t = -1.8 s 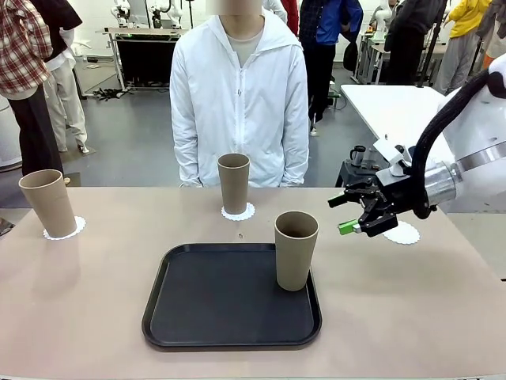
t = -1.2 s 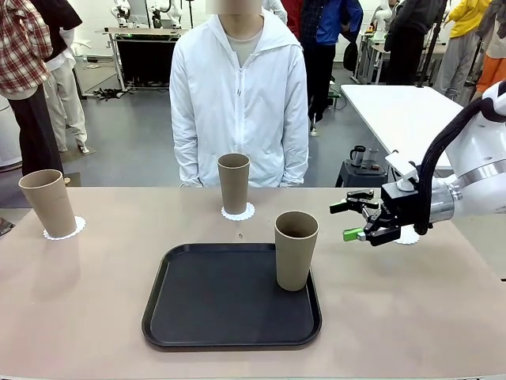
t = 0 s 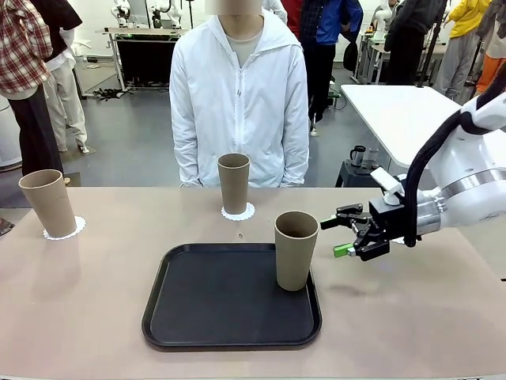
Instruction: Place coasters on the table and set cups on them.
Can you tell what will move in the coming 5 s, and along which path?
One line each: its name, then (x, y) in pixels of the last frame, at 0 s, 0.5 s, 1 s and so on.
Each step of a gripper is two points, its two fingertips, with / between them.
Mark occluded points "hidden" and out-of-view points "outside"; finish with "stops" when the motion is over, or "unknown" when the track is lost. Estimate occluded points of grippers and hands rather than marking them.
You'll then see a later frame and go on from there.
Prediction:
brown cup: (296, 249) (296, 249) (296, 249) (294, 249) (291, 249) (289, 249) (286, 249) (303, 215) (329, 156) (355, 153) (407, 155)
robot's right gripper: (320, 228)/(333, 252) (309, 234)/(322, 259) (300, 239)/(315, 265) (291, 240)/(305, 267) (281, 244)/(296, 271) (272, 248)/(286, 274) (269, 248)/(282, 273) (289, 206)/(297, 228) (311, 157)/(316, 177) (321, 157)/(326, 175) (393, 155)/(395, 169)

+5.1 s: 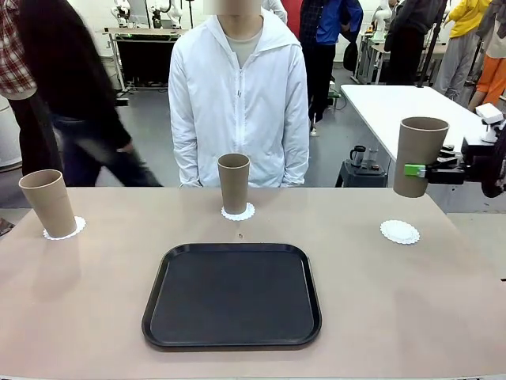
brown cup: (418, 155) (429, 157) (425, 168) (422, 180) (419, 192) (419, 193) (418, 196) (415, 202) (410, 205) stops
robot's right gripper: (400, 156)/(401, 169) (410, 156)/(412, 169) (410, 157)/(412, 170) (408, 169)/(413, 183) (400, 189)/(408, 205) (400, 191)/(408, 207) (400, 193)/(408, 209) (396, 200)/(404, 216) (393, 202)/(401, 218) (394, 202)/(403, 218) (396, 203)/(406, 220)

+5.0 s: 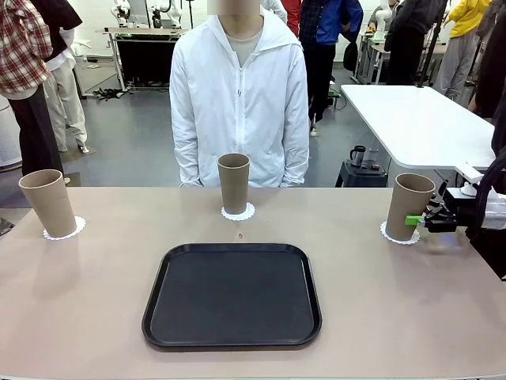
robot's right gripper: (396, 203)/(406, 220) (404, 206)/(414, 224) (405, 208)/(414, 226) (404, 205)/(410, 221) (410, 205)/(413, 219) (410, 207)/(413, 220) (411, 210)/(414, 224) (414, 217)/(418, 231) (434, 223)/(435, 238) (450, 211)/(444, 225) (479, 195)/(466, 213)

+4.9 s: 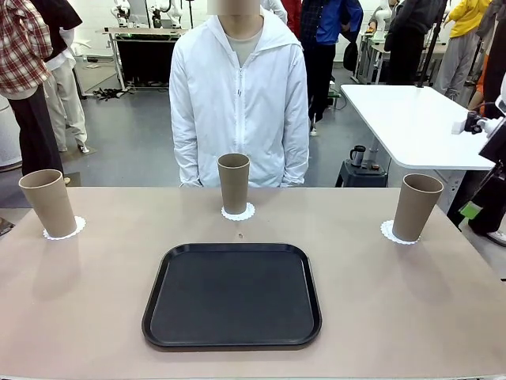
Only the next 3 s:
robot's right gripper: (479, 198)/(465, 215) (481, 194)/(468, 211) (480, 195)/(467, 212) (486, 189)/(471, 203) outside outside outside

